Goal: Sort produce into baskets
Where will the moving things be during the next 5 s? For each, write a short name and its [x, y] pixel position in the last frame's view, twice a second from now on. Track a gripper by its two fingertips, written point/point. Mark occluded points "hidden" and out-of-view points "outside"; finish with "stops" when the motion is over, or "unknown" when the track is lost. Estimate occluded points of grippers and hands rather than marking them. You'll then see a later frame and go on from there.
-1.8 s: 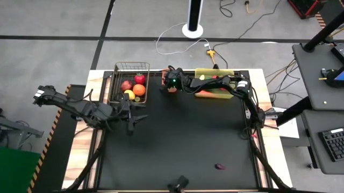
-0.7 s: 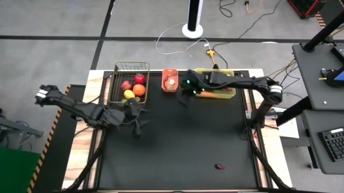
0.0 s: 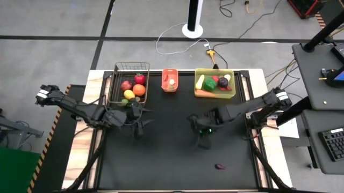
small purple shallot: [220, 167] hidden hidden [220, 167] hidden hidden [193, 146] [173, 116] [169, 84] [167, 83] [166, 81]
left gripper: [153, 110]/[154, 120] [154, 110]/[155, 120] [154, 110]/[155, 120] [154, 110]/[155, 120] [154, 109]/[155, 119] [154, 109]/[155, 119] [153, 109]/[155, 118] [150, 106]/[152, 115] stops
right gripper: [191, 143]/[189, 134] [210, 167]/[206, 160] [216, 170]/[213, 162] [220, 170]/[217, 164] [220, 168]/[218, 165] [216, 167]/[214, 164] [193, 147]/[192, 144] [173, 117]/[173, 114] [168, 86]/[170, 83] [166, 84]/[168, 81] [164, 84]/[166, 79]

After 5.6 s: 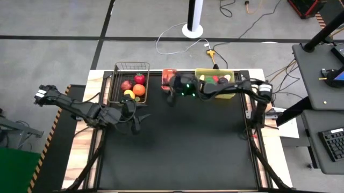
left gripper: [149, 105]/[151, 114] [154, 104]/[156, 113] [146, 100]/[147, 109] [134, 99]/[134, 107] [131, 99]/[132, 108] [132, 99]/[133, 107] [133, 100]/[135, 108] stops
right gripper: [162, 85]/[166, 77] [177, 105]/[177, 98] [192, 112]/[190, 105] [205, 111]/[205, 105] [217, 111]/[216, 106] [227, 114]/[226, 110] [224, 114]/[224, 110] [220, 113]/[220, 110] stops

